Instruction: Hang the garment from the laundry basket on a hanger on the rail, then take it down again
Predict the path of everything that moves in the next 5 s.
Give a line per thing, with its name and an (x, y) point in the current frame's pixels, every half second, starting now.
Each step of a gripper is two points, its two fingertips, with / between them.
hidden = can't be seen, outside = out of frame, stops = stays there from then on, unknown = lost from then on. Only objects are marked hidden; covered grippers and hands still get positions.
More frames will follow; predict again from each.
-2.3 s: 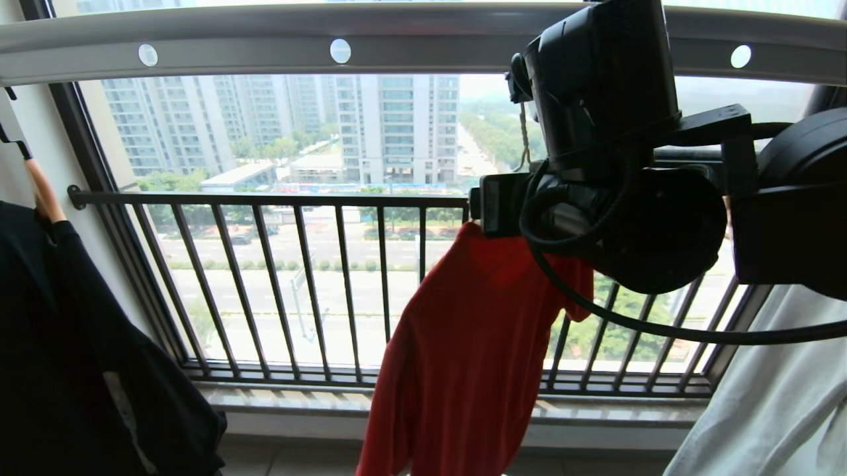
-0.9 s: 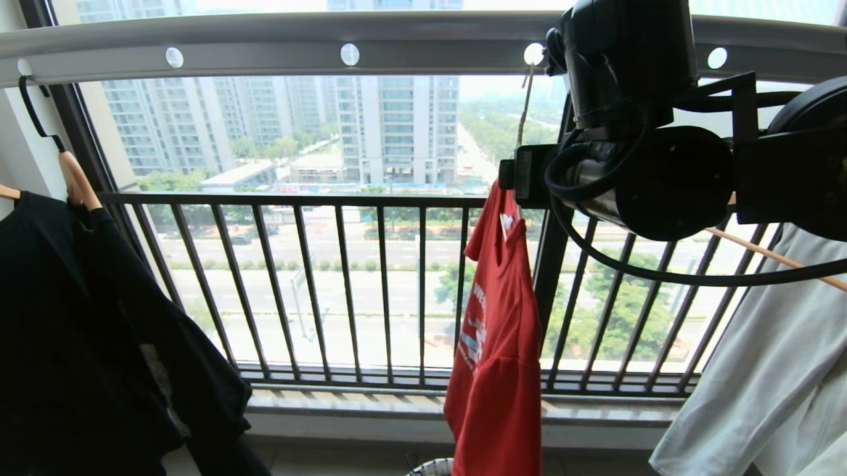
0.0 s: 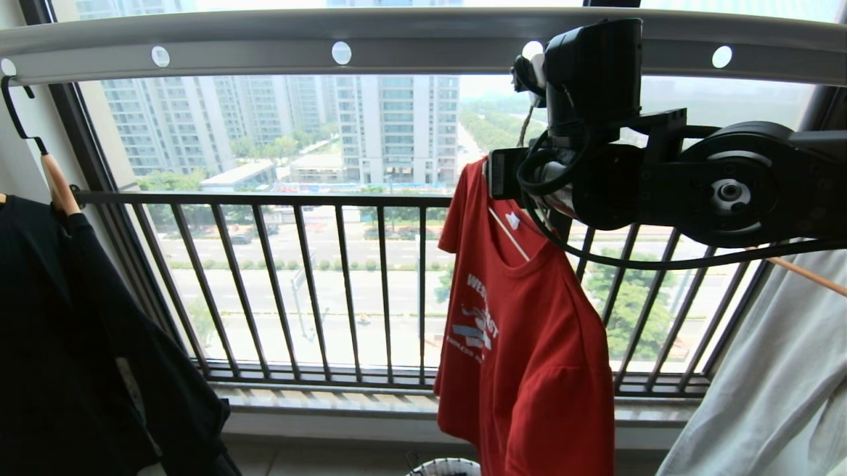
red T-shirt: (521, 333) (515, 330) (540, 324) (547, 320) (541, 328) (517, 354) (492, 381) stops
white wire hanger: (524, 206) (533, 203) (543, 198) (553, 192) (552, 208) (535, 257) (519, 307) (511, 303) (506, 303) (502, 309) (496, 311)
robot's right gripper: (488, 171)/(549, 167) (521, 169)/(525, 168) (530, 159)/(534, 159) (538, 149)/(542, 149) (533, 134)/(538, 134) (551, 194)/(555, 193) (489, 271)/(492, 269) (465, 275)/(468, 273) (480, 266)/(483, 264) (481, 269)/(484, 267) (475, 273)/(478, 271)

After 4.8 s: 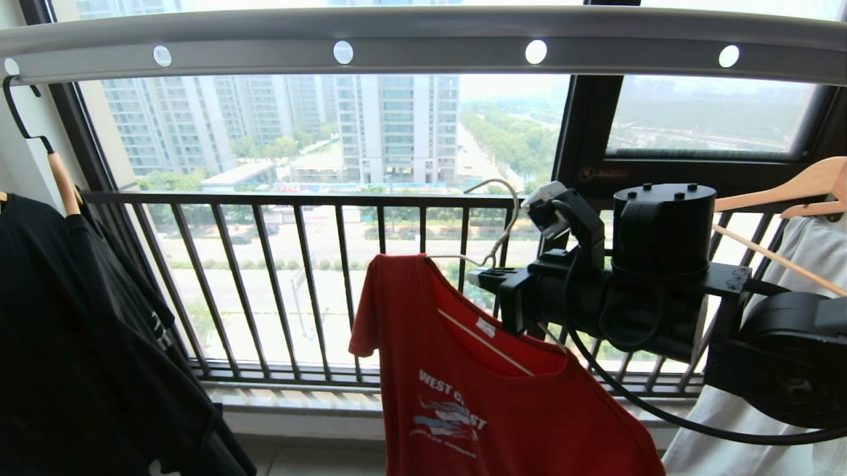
red T-shirt: (495, 386) (495, 383) (503, 380) (506, 378) (503, 380) (494, 383) (491, 384) (489, 385) (487, 386) (487, 386) (477, 384)
robot's left gripper: outside outside (174, 370)/(176, 371) (355, 306)/(357, 307) (386, 312)/(398, 316) (385, 284)/(432, 291) (371, 274)/(432, 282) (363, 263)/(428, 270) (360, 266)/(425, 274) (375, 265)/(412, 269) (379, 256)/(382, 257)
robot's right gripper: (474, 277)/(476, 276) (477, 274)/(479, 272) (483, 270)/(486, 269) (486, 264)/(489, 263) (483, 267)/(486, 266) (474, 271)/(476, 269) (468, 274)/(470, 273) stops

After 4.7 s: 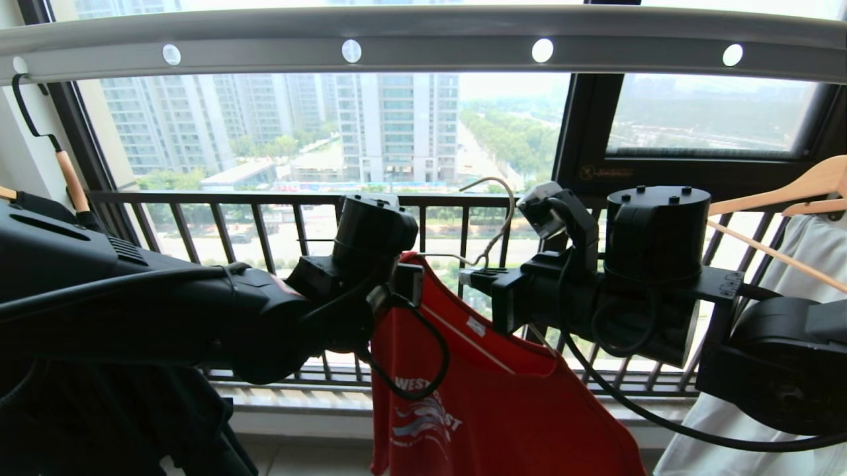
red T-shirt: (487, 386) (472, 384) (476, 381) (481, 378) (475, 375) (469, 372) (467, 371) (470, 374) (473, 376) (474, 383) (468, 396)
white wire hanger: (490, 315) (487, 317) (487, 317) (487, 317) (484, 314) (481, 311) (480, 307) (482, 302) (484, 297) (484, 291) (484, 270)
robot's left gripper: (383, 265)/(403, 267) (364, 249)/(367, 249) (339, 242)/(342, 242) (350, 247)/(352, 247) (344, 242)/(346, 241) (346, 247)/(347, 246) (337, 237)/(339, 236) (347, 241)/(348, 240) (363, 259)/(364, 258) (377, 274)/(378, 274) (396, 280)/(397, 280)
robot's right gripper: (465, 277)/(468, 276) (470, 280)/(472, 279) (472, 282)/(475, 280) (472, 281)/(475, 280) (474, 279)/(477, 278) (475, 277)/(478, 276) (475, 277)/(478, 275) (475, 279)/(477, 278) (473, 266)/(476, 265) (473, 262)/(475, 261) (472, 240)/(474, 240)

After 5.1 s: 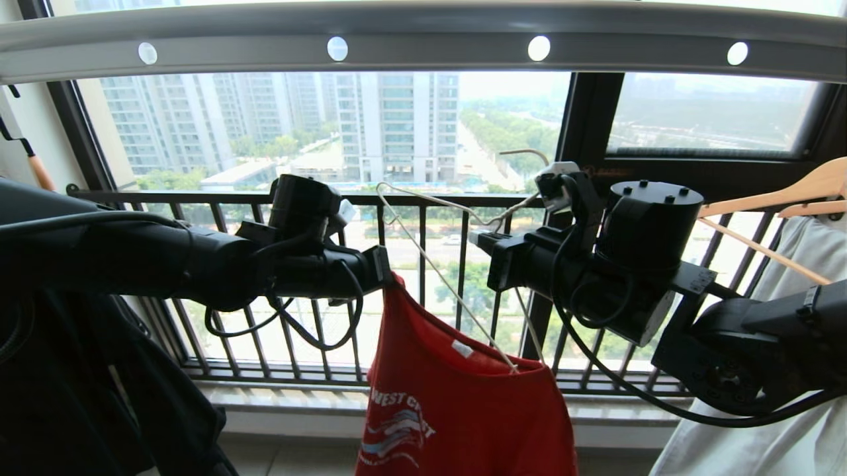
red T-shirt: (466, 399) (439, 404) (427, 399) (432, 404) (421, 413) (425, 422) (420, 427) (420, 428) (425, 455) (430, 465) (430, 465)
white wire hanger: (484, 264) (492, 241) (492, 251) (512, 259) (545, 267) (563, 257) (566, 250) (570, 246) (574, 242) (574, 243) (569, 259)
robot's left gripper: (398, 279)/(400, 278) (427, 300)/(429, 299) (439, 307)/(441, 306) (431, 310)/(433, 310) (424, 316)/(426, 316) (434, 338)/(436, 338) (421, 353)/(423, 354) (417, 351)/(419, 352) (408, 342)/(430, 352) (388, 349)/(417, 361) (386, 348)/(388, 349)
robot's right gripper: (473, 238)/(476, 237) (485, 207)/(488, 207) (488, 216)/(491, 215) (503, 231)/(506, 230) (525, 243)/(528, 242) (547, 233)/(549, 232) (552, 225)/(555, 224) (556, 221)/(559, 220) (560, 217)/(563, 216) (560, 219)/(563, 217) (554, 236)/(557, 235)

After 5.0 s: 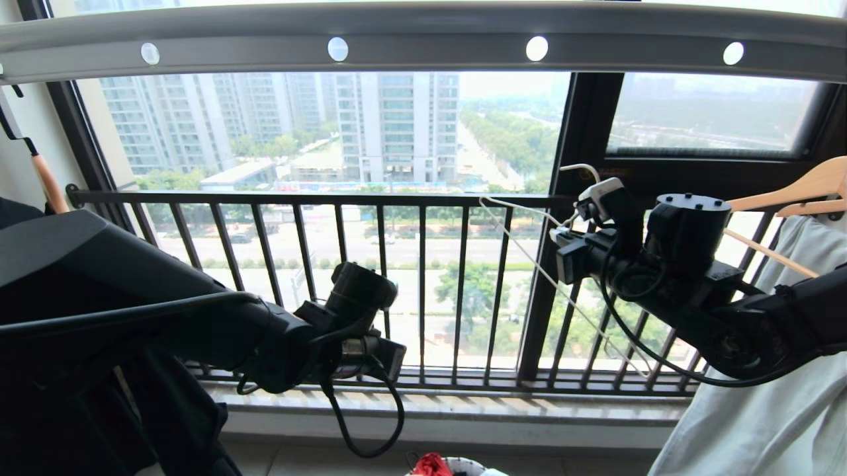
white wire hanger: (569, 259) (583, 290) (623, 280) (685, 249) (694, 224) (697, 204) (690, 196) (717, 206) (713, 206) (698, 196) (694, 196)
robot's left gripper: (386, 348)/(388, 349) (369, 308)/(371, 309) (351, 281)/(353, 282) (326, 255)/(329, 256) (313, 240)/(316, 241) (298, 224)/(301, 225) (287, 213)/(290, 214) (284, 211)/(287, 211) (281, 209)/(284, 210) stops
robot's right gripper: (554, 236)/(557, 235) (561, 262)/(563, 261) (603, 248)/(607, 246) (679, 207)/(684, 206) (707, 175)/(712, 173) (676, 165)/(680, 164) (661, 158)/(666, 156) (704, 166)/(709, 165) (702, 169)/(707, 168) (688, 158)/(693, 157) (686, 163)/(691, 162)

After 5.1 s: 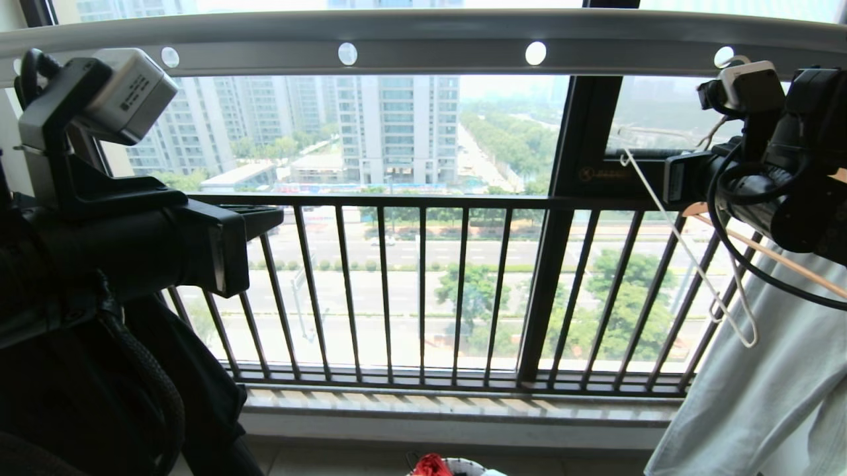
white wire hanger: (693, 196) (684, 198) (684, 193) (704, 192) (682, 186) (696, 190) (692, 206) (713, 204) (705, 211) (716, 212) (691, 212)
robot's left gripper: (278, 208)/(281, 209) (279, 209)/(282, 210) (278, 209)/(281, 210) (279, 212)/(282, 213) (270, 225)/(273, 226) (71, 296)/(74, 297) outside outside outside stops
robot's right gripper: (685, 163)/(689, 162) (672, 172)/(676, 171) (661, 180)/(691, 174) (706, 183)/(788, 169) outside outside outside outside outside outside outside

